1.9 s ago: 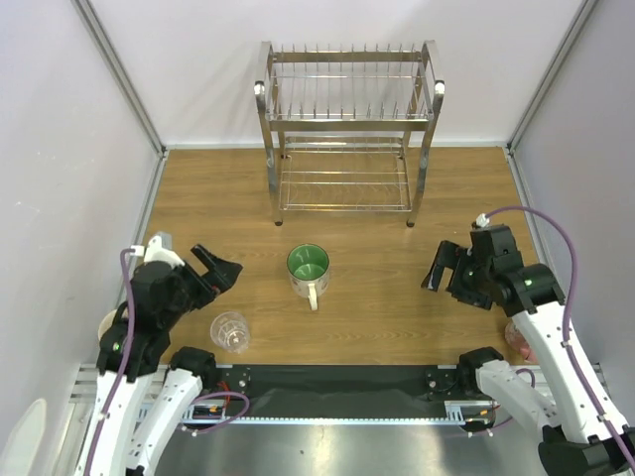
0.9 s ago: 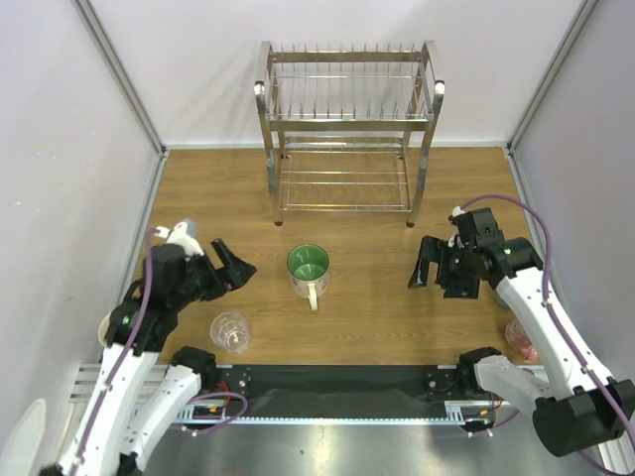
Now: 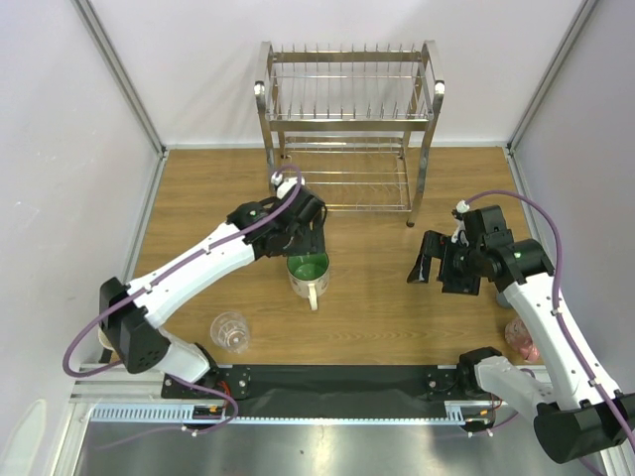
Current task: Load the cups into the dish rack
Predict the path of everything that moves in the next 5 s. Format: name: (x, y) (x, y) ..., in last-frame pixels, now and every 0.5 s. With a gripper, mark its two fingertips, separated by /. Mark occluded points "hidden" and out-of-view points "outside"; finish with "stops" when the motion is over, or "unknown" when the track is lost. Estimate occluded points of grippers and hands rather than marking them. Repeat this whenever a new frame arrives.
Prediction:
floral mug with green interior: (309, 273) (309, 273) (309, 273) (310, 274) (333, 251) (353, 226) (362, 213) (349, 211) (349, 201) (353, 195) (351, 190)
robot's left gripper: (288, 249)/(317, 247) (277, 266)/(304, 260) (279, 272)/(302, 267) (292, 272)/(292, 272) (310, 252)/(310, 252) (333, 217)/(333, 217) (344, 219)/(344, 219) (331, 218)/(331, 218) (333, 208)/(333, 208) (340, 206)/(340, 206) (342, 201)/(342, 201)
robot's right gripper: (409, 279)/(442, 288) (409, 280)/(441, 290) (408, 285)/(440, 295) (400, 281)/(429, 293) (387, 268)/(403, 279) (387, 255)/(389, 258) (365, 244)/(365, 247) (375, 250)/(379, 249) (356, 242)/(358, 245) (348, 228)/(348, 231) (343, 227)/(343, 228)

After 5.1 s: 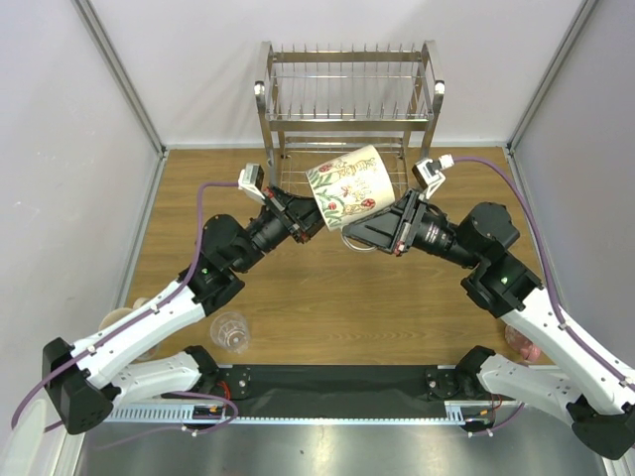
floral mug with green interior: (350, 189) (359, 210) (368, 213) (355, 198) (363, 192) (365, 180) (368, 170) (372, 167) (375, 162) stops
robot's left gripper: (342, 202)/(342, 202) (303, 240)/(310, 229) (264, 276)/(278, 268) (254, 279)/(279, 275) (248, 285)/(275, 283) (233, 285)/(262, 285) (222, 284)/(254, 285) (216, 280)/(250, 283) (218, 278)/(253, 282) (220, 277)/(255, 280) (222, 283)/(255, 279)
robot's right gripper: (343, 227)/(344, 228) (355, 245)/(357, 246) (368, 243)/(372, 243) (358, 223)/(363, 223) (367, 218)/(371, 217) (365, 203)/(370, 203) (369, 195)/(373, 195) (372, 193)/(376, 193) (369, 185)/(382, 186) (365, 186)/(389, 187) (351, 202)/(377, 200)

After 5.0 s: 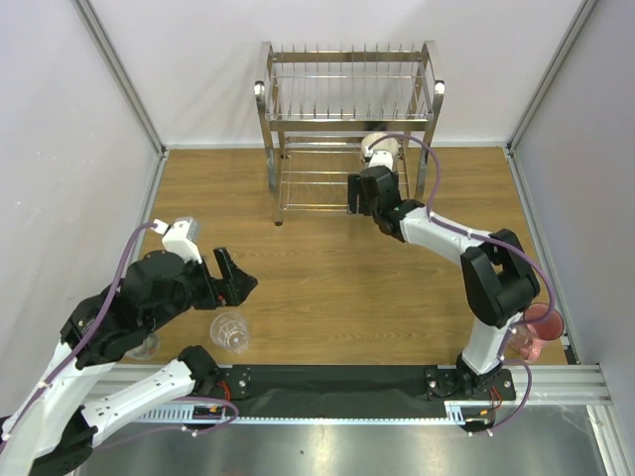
tall cream patterned mug: (126, 333) (126, 333) (126, 333) (126, 333) (126, 333) (126, 333) (126, 333) (126, 333) (126, 333) (133, 330) (155, 291)
robot's left gripper: (223, 282)/(255, 279) (224, 287)/(255, 275) (225, 302)/(258, 289) (208, 300)/(239, 277) (136, 287)/(155, 253) (118, 299)/(128, 266) (108, 329)/(115, 297) (112, 335)/(123, 303) (117, 338)/(126, 312) (127, 324)/(127, 324) (146, 282)/(146, 281)
robot's right gripper: (354, 200)/(379, 199) (346, 237)/(372, 233) (355, 274)/(378, 273) (374, 299)/(396, 301) (370, 299)/(392, 300) (372, 299)/(394, 298) (371, 300)/(394, 299) (371, 299)/(394, 297) (373, 298)/(396, 296) (374, 296)/(397, 295) (371, 292)/(393, 291)

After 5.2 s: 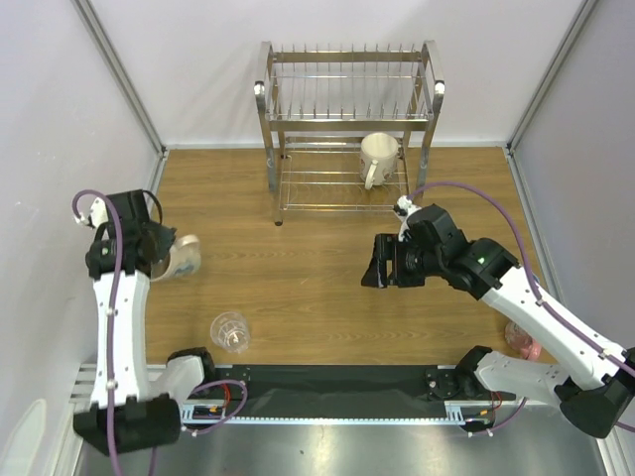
tall cream patterned mug: (172, 260) (209, 231) (233, 227) (237, 227) (237, 229) (233, 229) (232, 231) (268, 238) (329, 229) (330, 210) (327, 191)
robot's left gripper: (167, 241)/(168, 241) (208, 225)/(209, 225) (225, 230)/(226, 231) (226, 230)/(226, 230) (226, 232)/(227, 233) (223, 233)/(223, 233) (223, 236)/(223, 236) (210, 233)/(228, 242) (201, 238)/(218, 238) (209, 260)/(231, 251) (213, 269)/(237, 262)
robot's right gripper: (363, 281)/(386, 280) (337, 259)/(352, 269) (287, 251)/(295, 272) (251, 260)/(257, 285) (235, 258)/(238, 274) (221, 254)/(223, 267) (221, 259)/(222, 265) (252, 260)/(254, 265) (318, 254)/(322, 257) (335, 237)/(338, 237) (327, 216)/(331, 217)

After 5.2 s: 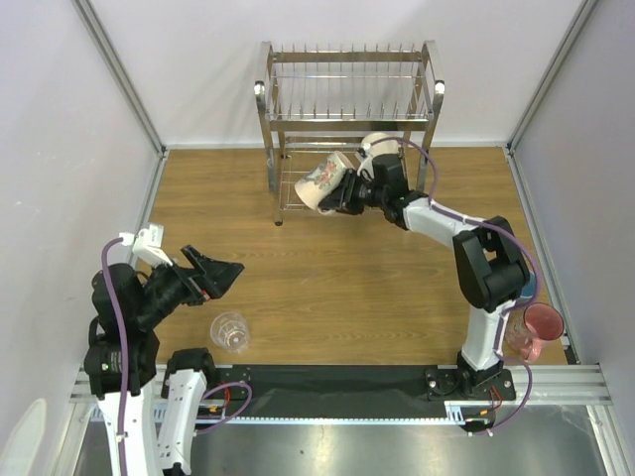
tall cream patterned mug: (325, 182) (323, 166) (327, 163) (332, 164) (337, 163) stops
robot's left gripper: (217, 270)/(241, 264) (221, 268)/(244, 261) (223, 269)/(246, 263) (224, 271)/(247, 265) (224, 271)/(247, 264) (224, 271)/(247, 264) (224, 272)/(247, 265) (223, 290)/(246, 275) (211, 299)/(235, 278) (199, 320)/(224, 299) (208, 322)/(241, 305)
robot's right gripper: (321, 204)/(324, 206) (315, 188)/(319, 189) (325, 186)/(329, 187) (333, 188)/(337, 187) (338, 185)/(345, 184) (328, 180)/(349, 178) (323, 186)/(351, 188) (327, 201)/(354, 206) (319, 215)/(342, 223) (335, 262)/(357, 267) (351, 267)/(374, 272)

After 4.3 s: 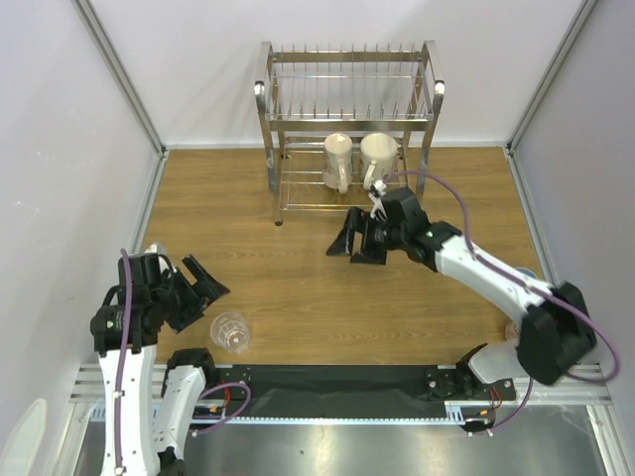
clear glass tumbler: (230, 332) (230, 332) (230, 332) (230, 332) (231, 329) (248, 299) (297, 262) (309, 232) (304, 221) stops
robot's left gripper: (203, 313)/(227, 291) (206, 325)/(240, 306) (221, 315)/(247, 306) (227, 329)/(252, 317) (241, 331)/(251, 327) (258, 293)/(258, 293) (297, 254)/(297, 254) (302, 227)/(302, 227) (292, 218)/(292, 218) stops
robot's right gripper: (328, 252)/(350, 259) (347, 267)/(369, 272) (357, 268)/(380, 273) (363, 273)/(386, 278) (365, 273)/(388, 279) (367, 274)/(389, 280) (362, 259)/(379, 267) (337, 239)/(347, 243) (309, 227)/(323, 227) (306, 211)/(323, 213) (304, 205)/(319, 207)

